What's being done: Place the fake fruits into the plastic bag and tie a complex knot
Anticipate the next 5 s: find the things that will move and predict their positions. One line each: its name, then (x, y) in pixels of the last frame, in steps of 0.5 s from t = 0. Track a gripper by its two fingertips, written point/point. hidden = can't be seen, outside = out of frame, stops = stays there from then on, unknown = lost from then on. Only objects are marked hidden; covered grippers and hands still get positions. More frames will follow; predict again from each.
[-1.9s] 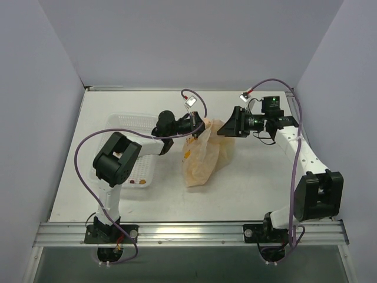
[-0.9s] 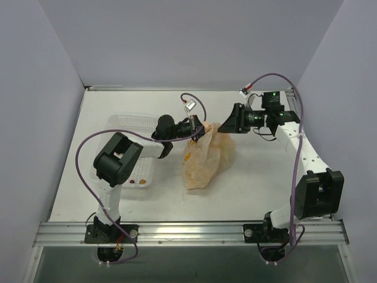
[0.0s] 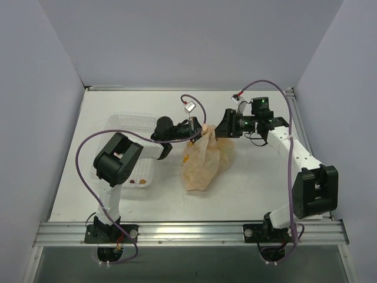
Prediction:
robot's left gripper: (218, 139)/(218, 139) (218, 138)/(218, 138) (216, 141)/(216, 141) (217, 142)/(217, 142) (218, 144)/(218, 144) (220, 139)/(220, 139) (220, 129)/(220, 129) (217, 140)/(217, 140) (218, 140)/(218, 140) (219, 139)/(219, 139) (218, 136)/(218, 136)
robot's right gripper: (211, 135)/(216, 136) (204, 131)/(209, 132) (203, 133)/(211, 135) (216, 139)/(220, 139) (209, 134)/(212, 135) (208, 141)/(216, 143) (201, 124)/(206, 126) (211, 137)/(220, 139) (220, 144)/(224, 143) (212, 144)/(217, 140) (213, 142)/(214, 141)

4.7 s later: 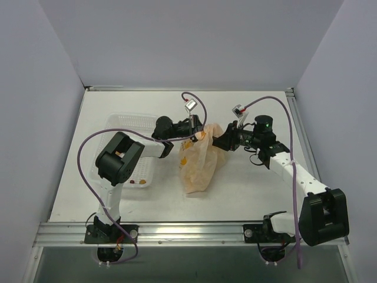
translucent orange plastic bag: (202, 159) (202, 159) (203, 158) (204, 158) (204, 158) (204, 158) (204, 158) (206, 157) (211, 156) stops
robot's left gripper: (219, 138)/(219, 138) (213, 135)/(213, 135) (182, 123)/(183, 124) (184, 121)/(186, 131) (195, 123)/(194, 137) (201, 127)/(199, 141) (202, 133)/(201, 138) (189, 131)/(189, 131) (184, 129)/(184, 129) (180, 122)/(185, 137) (172, 106)/(178, 126)
robot's right gripper: (212, 142)/(214, 141) (214, 142)/(215, 142) (216, 143)/(217, 142) (219, 143)/(219, 142) (219, 144)/(220, 143) (219, 146)/(219, 145) (218, 146)/(219, 145) (231, 148)/(232, 147) (244, 150)/(245, 149) (241, 150)/(249, 142) (241, 144)/(255, 124)

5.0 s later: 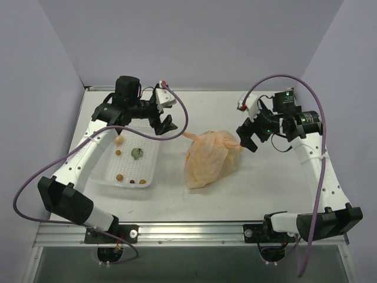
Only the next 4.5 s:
translucent orange plastic bag: (211, 157) (211, 157) (211, 157) (211, 155) (214, 146) (215, 147) (227, 140) (235, 142) stops
robot's left gripper: (172, 106)/(178, 126) (176, 118)/(178, 136) (188, 126)/(188, 145) (193, 133)/(193, 133) (179, 128)/(179, 128) (179, 133)/(179, 133) (188, 124)/(188, 124) (195, 124)/(202, 137) (158, 102)/(173, 109) (140, 133)/(156, 136)
robot's right gripper: (241, 144)/(254, 125) (234, 152)/(242, 135) (236, 146)/(236, 144) (235, 144)/(236, 143) (246, 138)/(247, 137) (252, 145)/(253, 144) (261, 132)/(262, 130) (270, 148)/(277, 142) (255, 123)/(275, 117) (218, 150)/(234, 147)

